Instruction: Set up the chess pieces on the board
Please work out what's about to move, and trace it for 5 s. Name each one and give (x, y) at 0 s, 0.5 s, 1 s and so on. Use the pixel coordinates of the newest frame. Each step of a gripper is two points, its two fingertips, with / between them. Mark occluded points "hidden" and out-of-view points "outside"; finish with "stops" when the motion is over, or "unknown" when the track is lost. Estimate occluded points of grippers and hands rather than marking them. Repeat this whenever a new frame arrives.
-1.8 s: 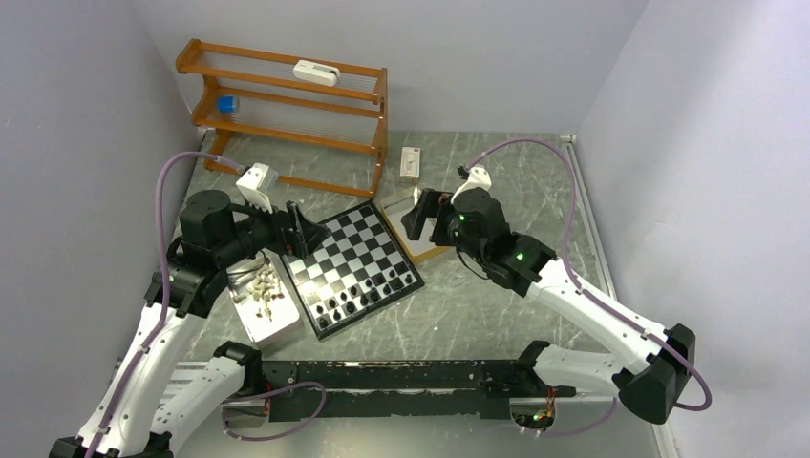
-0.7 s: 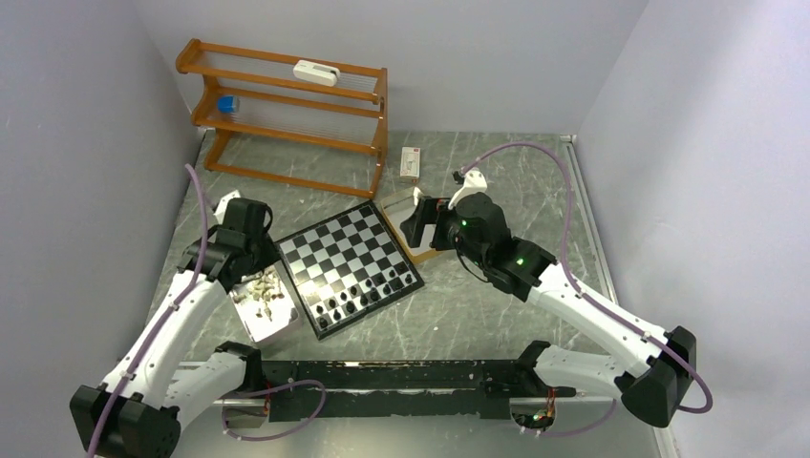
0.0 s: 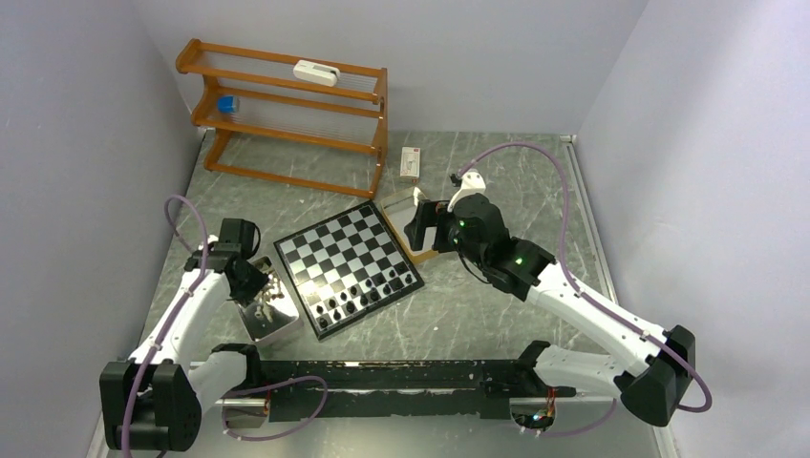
robot's left gripper: (253, 298)/(261, 289) (256, 295)/(263, 286) (259, 296)/(266, 288) (260, 296)/(266, 289) (262, 296)/(265, 293) (255, 278)/(256, 277) (258, 235)/(259, 234) (338, 209)/(339, 209) (371, 220)/(372, 220) stops
robot's right gripper: (406, 228)/(442, 224) (407, 227)/(443, 223) (408, 228)/(444, 224) (407, 228)/(443, 224) (408, 230)/(443, 226) (409, 231)/(445, 227) (413, 231)/(448, 228) (426, 230)/(462, 225) (432, 233)/(467, 228) stops

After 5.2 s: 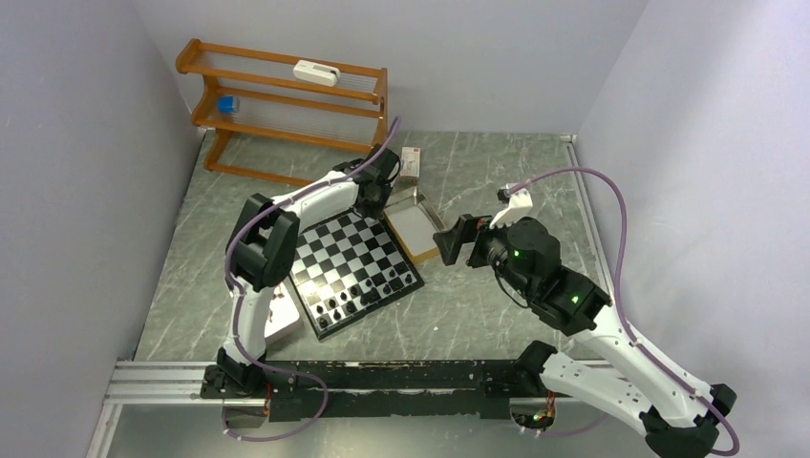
robot's left gripper: (374, 216)/(376, 217) (373, 216)/(375, 217) (373, 215)/(376, 217) (370, 215)/(378, 219) (348, 190)/(371, 197) (282, 238)/(303, 231) (246, 287)/(261, 277) (258, 302)/(266, 295) (263, 306)/(272, 299) (266, 303)/(268, 302) (259, 296)/(260, 295)

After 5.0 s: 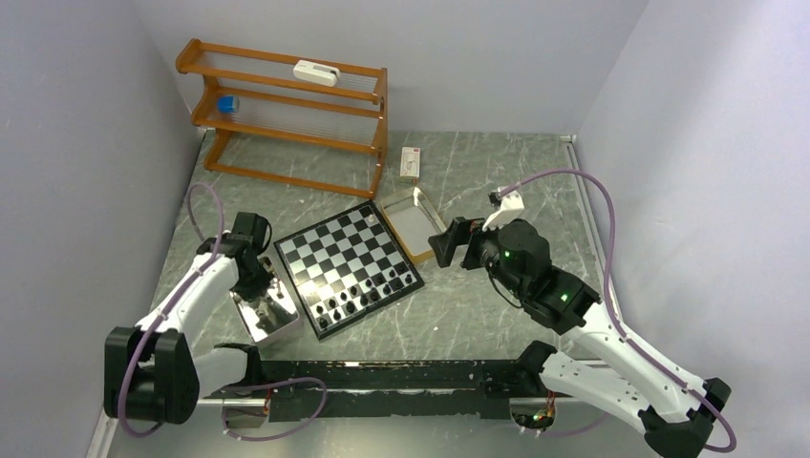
white chess piece: hidden hidden (300, 238) (312, 235) (316, 234) (317, 234) (318, 233) (344, 241) (394, 231) (404, 234) (409, 233)
robot's left gripper: (259, 296)/(260, 295) (243, 248)/(244, 246) (295, 229)/(296, 228) (311, 224)/(311, 223) (312, 227)/(313, 225) (313, 227)/(314, 225) (314, 223)/(314, 222) (312, 202)/(313, 201) (350, 190)/(351, 190) (362, 200)/(363, 200) (367, 200)/(368, 200)
robot's right gripper: (431, 237)/(466, 232) (406, 253)/(420, 250) (350, 249)/(361, 247) (314, 243)/(328, 239) (314, 243)/(324, 241) (314, 245)/(323, 243) (319, 245)/(319, 245) (345, 246)/(345, 246) (398, 235)/(398, 235) (409, 238)/(410, 238) (411, 238)/(411, 238)

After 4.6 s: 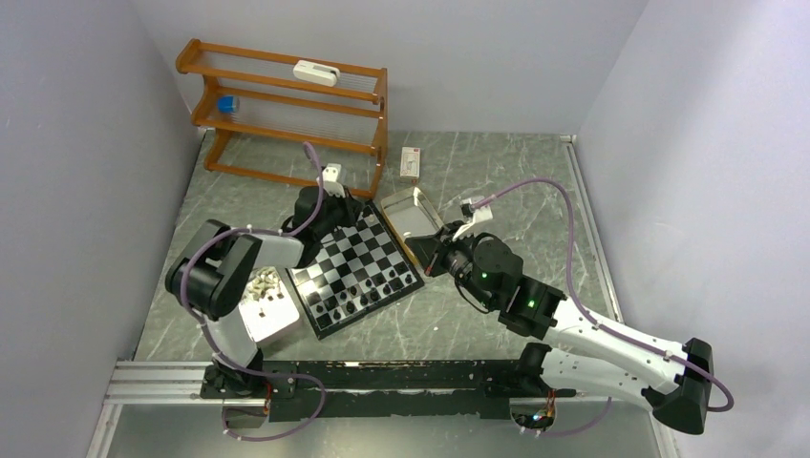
white chess piece: (406, 235) (409, 233) (413, 230) (416, 228) (415, 232) (410, 238) (399, 231) (382, 216) hidden hidden hidden
robot's left gripper: (364, 203)/(365, 204) (369, 200)/(370, 200) (369, 199)/(372, 199) (367, 200)/(373, 202) (367, 201)/(372, 202) (365, 188)/(373, 189) (349, 172)/(360, 174) (298, 197)/(328, 206) (268, 217)/(307, 231) (247, 216)/(290, 227) (244, 216)/(287, 226)
robot's right gripper: (410, 238)/(410, 238) (414, 237)/(414, 237) (417, 232)/(417, 232) (418, 232)/(419, 232) (421, 231)/(422, 231) (418, 239)/(418, 239) (400, 234)/(400, 234) (385, 214)/(385, 214) (359, 222)/(359, 222) (357, 232)/(358, 232) (366, 231)/(367, 231)

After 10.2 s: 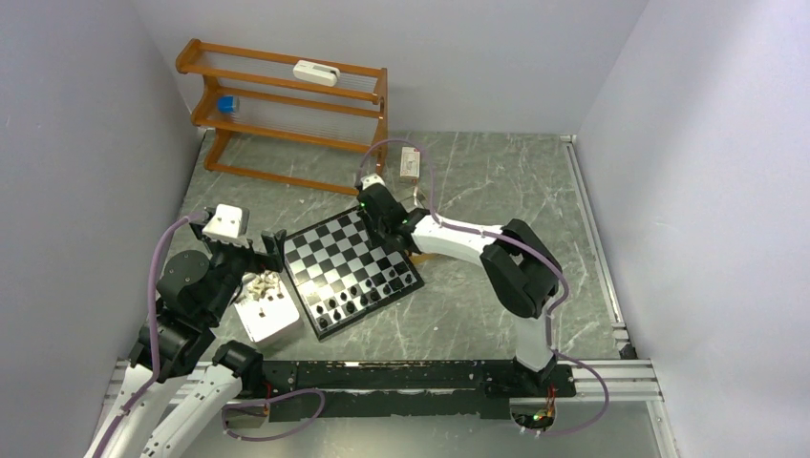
robot's left gripper: (241, 218)/(285, 228) (241, 218)/(284, 228) (241, 218)/(284, 228) (241, 218)/(284, 228) (241, 220)/(284, 225) (283, 222)/(317, 219) (321, 219)/(345, 213) (332, 228)/(351, 220) (343, 233)/(351, 224) stops
robot's right gripper: (371, 234)/(376, 231) (365, 227)/(370, 225) (366, 233)/(370, 231) (369, 232)/(373, 230) (371, 232)/(371, 232) (362, 222)/(362, 222) (353, 234)/(353, 234) (347, 230)/(348, 230) (345, 231)/(346, 231) (345, 234)/(345, 233) (348, 237)/(351, 235)

